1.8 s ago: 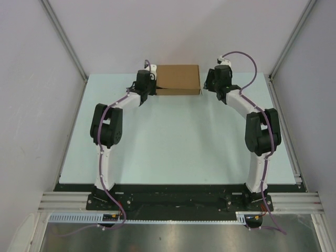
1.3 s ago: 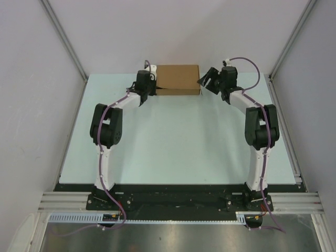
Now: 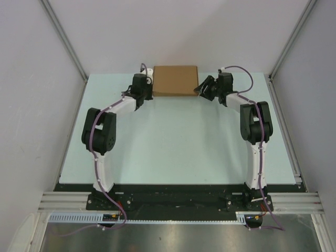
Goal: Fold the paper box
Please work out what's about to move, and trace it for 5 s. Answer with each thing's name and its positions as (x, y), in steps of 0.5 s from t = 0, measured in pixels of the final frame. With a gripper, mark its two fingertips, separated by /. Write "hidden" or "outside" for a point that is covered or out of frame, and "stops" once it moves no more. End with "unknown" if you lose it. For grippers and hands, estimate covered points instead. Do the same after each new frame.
robot's left gripper: (149, 93)/(151, 93) (138, 89)/(144, 89) (144, 89)/(150, 87) (151, 93)/(155, 92) (152, 92)/(156, 91) (151, 93)/(155, 92) (151, 95)/(155, 94) (150, 94)/(154, 92) (152, 94)/(155, 93) stops

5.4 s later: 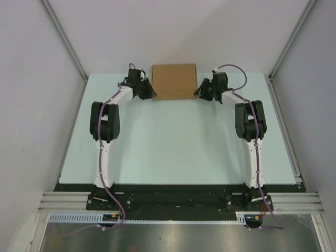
robot's left gripper: (151, 97)/(155, 95) (148, 98)/(153, 95) (142, 94)/(149, 91) (138, 98)/(150, 93) (145, 92)/(154, 89) (149, 93)/(158, 90) (148, 94)/(158, 91) (150, 95)/(157, 92) (153, 93)/(157, 91) stops
robot's right gripper: (196, 94)/(200, 97) (196, 94)/(202, 97) (196, 89)/(202, 92) (192, 89)/(199, 92) (192, 86)/(199, 89) stops

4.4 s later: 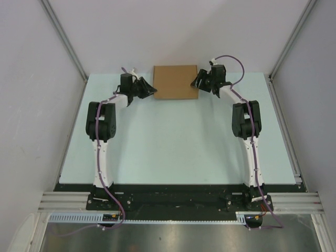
robot's left gripper: (154, 92)/(157, 91) (154, 92)/(157, 90) (154, 92)/(157, 89) (154, 91)/(157, 88) (151, 92)/(156, 88) (148, 92)/(153, 89) (152, 87)/(157, 84) (152, 89)/(158, 86) (145, 91)/(151, 88) (152, 94)/(159, 91) (151, 96)/(159, 94)

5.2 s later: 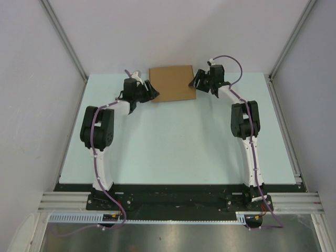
robot's left gripper: (150, 96)/(158, 94) (148, 99)/(157, 96) (152, 93)/(159, 91) (153, 97)/(157, 95) (153, 97)/(155, 96) (152, 98)/(154, 97) (152, 93)/(153, 92) (152, 93)/(153, 92) (153, 92)/(154, 92) (153, 92)/(154, 91) (148, 98)/(152, 96)
robot's right gripper: (190, 85)/(197, 88) (191, 85)/(198, 88) (192, 85)/(199, 88) (192, 85)/(199, 88) (192, 85)/(200, 88) (192, 85)/(200, 88) (193, 85)/(200, 88) (195, 88)/(202, 91) (196, 94)/(203, 96) (196, 88)/(201, 89) (197, 89)/(203, 91)

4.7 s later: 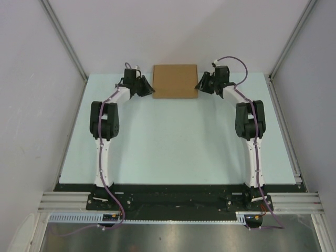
robot's left gripper: (151, 93)/(154, 92) (148, 99)/(149, 98) (154, 95)/(154, 95) (155, 96)/(155, 96) (156, 95)/(156, 95) (156, 95)/(156, 95) (157, 94)/(157, 94) (155, 97)/(155, 97) (155, 95)/(155, 95) (151, 98)/(152, 96) (138, 91)/(145, 82)
robot's right gripper: (196, 88)/(201, 90) (200, 93)/(203, 94) (202, 93)/(202, 93) (197, 96)/(197, 96) (196, 97)/(196, 97) (196, 95)/(196, 95) (195, 95)/(195, 95) (195, 95)/(195, 95) (195, 95)/(195, 95) (198, 93)/(201, 96) (201, 76)/(211, 82)

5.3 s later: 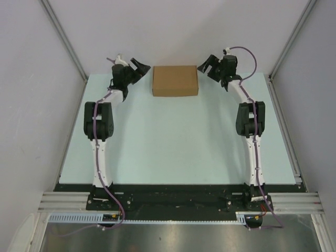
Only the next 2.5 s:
brown cardboard box: (175, 81) (174, 81) (159, 90) (139, 99) stops
robot's left gripper: (142, 75)/(150, 67) (152, 87)/(161, 80) (141, 96)/(148, 89) (110, 107)/(120, 98) (104, 105)/(115, 94) (132, 101)/(148, 95)
robot's right gripper: (198, 69)/(208, 75) (193, 79)/(203, 84) (182, 86)/(189, 89) (153, 98)/(161, 101) (165, 93)/(176, 98) (174, 94)/(190, 94)

